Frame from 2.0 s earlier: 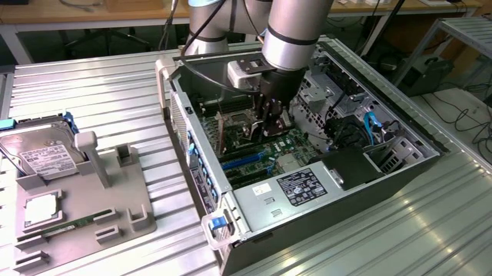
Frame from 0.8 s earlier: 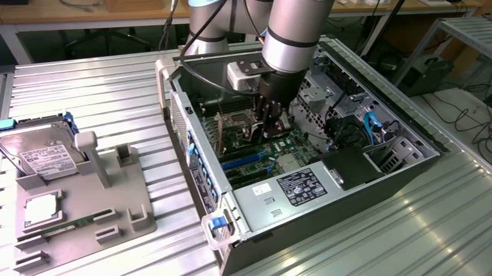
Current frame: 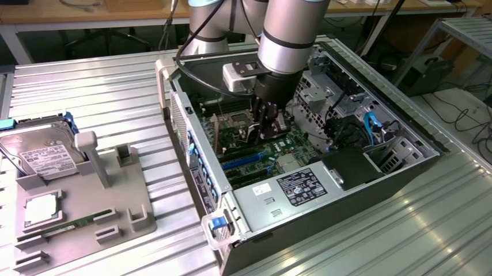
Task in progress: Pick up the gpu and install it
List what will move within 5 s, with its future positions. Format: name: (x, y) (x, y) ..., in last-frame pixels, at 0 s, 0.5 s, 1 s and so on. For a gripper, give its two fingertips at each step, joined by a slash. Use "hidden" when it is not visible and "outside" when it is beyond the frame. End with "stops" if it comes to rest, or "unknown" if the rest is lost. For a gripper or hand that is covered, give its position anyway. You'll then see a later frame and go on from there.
graphics card with metal bracket: (247, 130) (247, 130) (246, 131) (245, 132) (245, 134) (245, 136) (245, 137) (245, 138) stops
gripper: (257, 135)/(260, 142) (257, 135)/(260, 142) (256, 136)/(259, 142) (255, 137)/(258, 143) (255, 138)/(259, 145) (255, 139)/(258, 146) (255, 141)/(259, 147) (254, 142)/(258, 148) (254, 143)/(258, 149) stops

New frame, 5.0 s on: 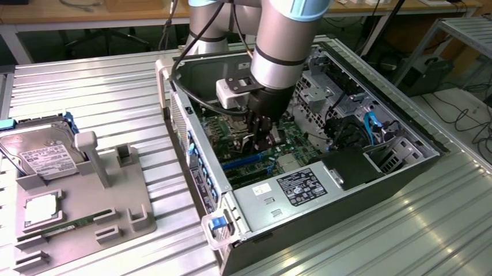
gripper: (251, 145)/(255, 152) (250, 146)/(254, 152) (250, 146)/(254, 153) (249, 147)/(252, 153) (248, 148)/(252, 155) (248, 149)/(251, 155) (247, 150)/(250, 156) (247, 151)/(250, 157) stops

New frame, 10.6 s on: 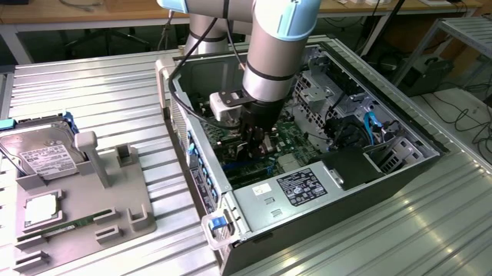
gripper: (245, 152)/(249, 159) (245, 153)/(248, 160) (245, 154)/(248, 160) (244, 156)/(248, 162) (244, 157)/(247, 163) (244, 157)/(247, 163) (244, 154)/(249, 163) (246, 148)/(251, 157) (248, 140)/(253, 149) (249, 135)/(254, 145) (250, 139)/(252, 142)

